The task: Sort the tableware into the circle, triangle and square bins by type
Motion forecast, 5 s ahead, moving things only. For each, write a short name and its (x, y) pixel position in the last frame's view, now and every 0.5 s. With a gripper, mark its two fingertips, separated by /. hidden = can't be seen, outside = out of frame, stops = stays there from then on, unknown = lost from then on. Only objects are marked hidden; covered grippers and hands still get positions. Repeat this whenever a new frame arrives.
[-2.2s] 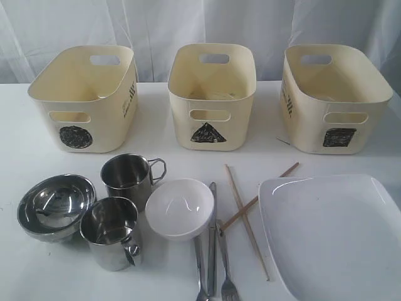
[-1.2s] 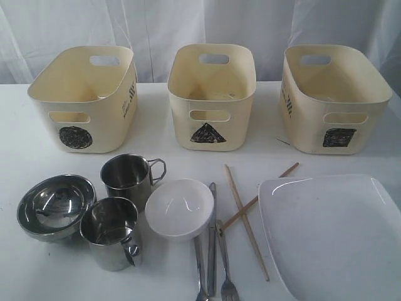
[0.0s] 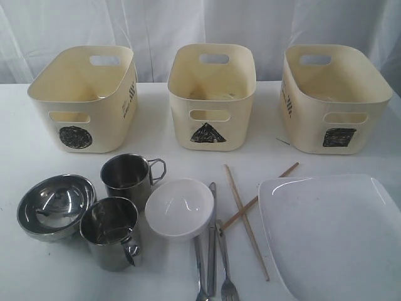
robot's left gripper: outside outside outside outside outside/(3, 85) outside/(4, 86) outside outside outside/(4, 195) outside/(26, 166) (2, 191)/(44, 185)

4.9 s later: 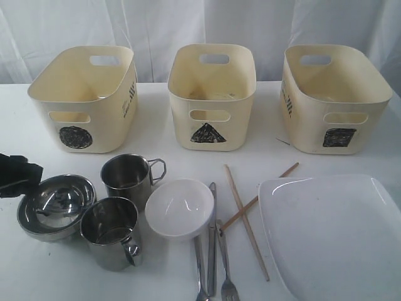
steel bowl: (57, 208) (57, 208) (57, 208) (55, 207) (48, 195) (40, 176) (41, 119) (67, 63) (82, 77) (85, 102) (85, 105)
robot's left gripper: outside/(39, 181) (10, 200)/(50, 194) (16, 209)/(55, 203) (20, 218)/(58, 212) (32, 208)/(48, 204) (11, 174)/(25, 172) (4, 101)/(18, 101) (47, 49)/(59, 49) (64, 78)/(74, 77) (62, 81)/(88, 77) (66, 63)/(93, 60)

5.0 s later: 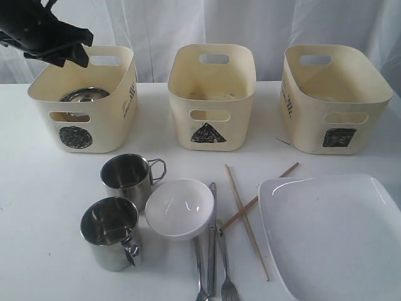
steel mug: (112, 234) (112, 234) (112, 234) (112, 234) (112, 234) (113, 237) (102, 202) (79, 109) (77, 50) (85, 80) (81, 95)
robot's left gripper: (66, 63)/(93, 60) (51, 100)/(81, 95) (78, 178)/(107, 181) (76, 187)/(106, 194) (84, 208)/(116, 216) (97, 223)/(117, 229) (102, 219)/(106, 220) (45, 51)/(51, 53) (67, 40)/(71, 41) (76, 73)/(80, 74) (65, 74)/(89, 76)

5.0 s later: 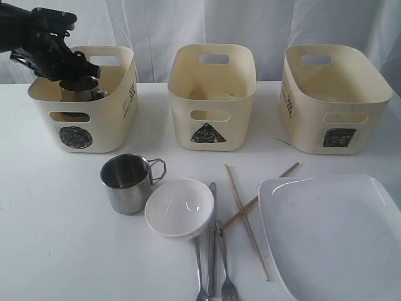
steel mug: (130, 184) (130, 184) (130, 184) (130, 184) (130, 184) (128, 183) (128, 182) (128, 182) (127, 184) (126, 188) (106, 131)
white bowl: (179, 209) (179, 209) (179, 209) (179, 209) (179, 209) (179, 209) (179, 209) (179, 209) (179, 209) (179, 209) (178, 218)
robot's left gripper: (65, 74)/(89, 76) (55, 33)/(81, 36) (51, 91)/(79, 96) (66, 133)/(92, 138) (102, 148)/(125, 150) (113, 163)/(137, 166) (118, 157)/(142, 160) (98, 143)/(123, 151) (104, 168)/(126, 176) (111, 179)/(122, 183) (109, 160)/(114, 162)

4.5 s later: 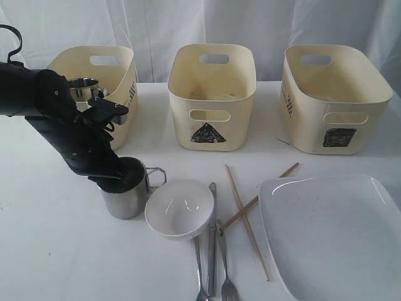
steel mug: (126, 188) (106, 131) (86, 75) (78, 57) (78, 66) (85, 83) (88, 90) (90, 95) stops
white bowl: (179, 209) (178, 218) (177, 227) (176, 231) stops
robot's left gripper: (111, 179)/(122, 183) (109, 160)/(114, 162) (90, 96)/(96, 99) outside (58, 49)/(64, 50) (74, 81)/(80, 81) (67, 80)/(90, 83) (51, 35)/(77, 37) (107, 149)/(127, 147) (139, 165)/(167, 167) (137, 187)/(167, 190)

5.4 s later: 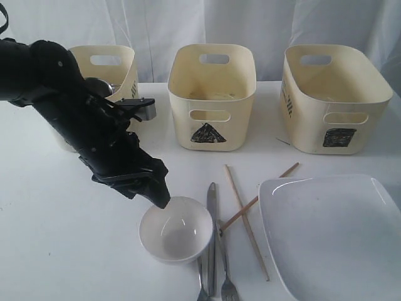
white bowl: (176, 231) (176, 231) (176, 231) (176, 231) (171, 216) (157, 180) (108, 90) (80, 37) (80, 36) (88, 59) (107, 70)
robot's left gripper: (137, 195)/(172, 199) (139, 206)/(174, 210) (140, 213)/(174, 218) (142, 221)/(172, 225) (154, 222)/(158, 223) (150, 177)/(154, 178) (83, 68)/(88, 70) (48, 15)/(53, 16) (61, 29)/(65, 30) (72, 54)/(76, 54) (63, 52)/(88, 53)

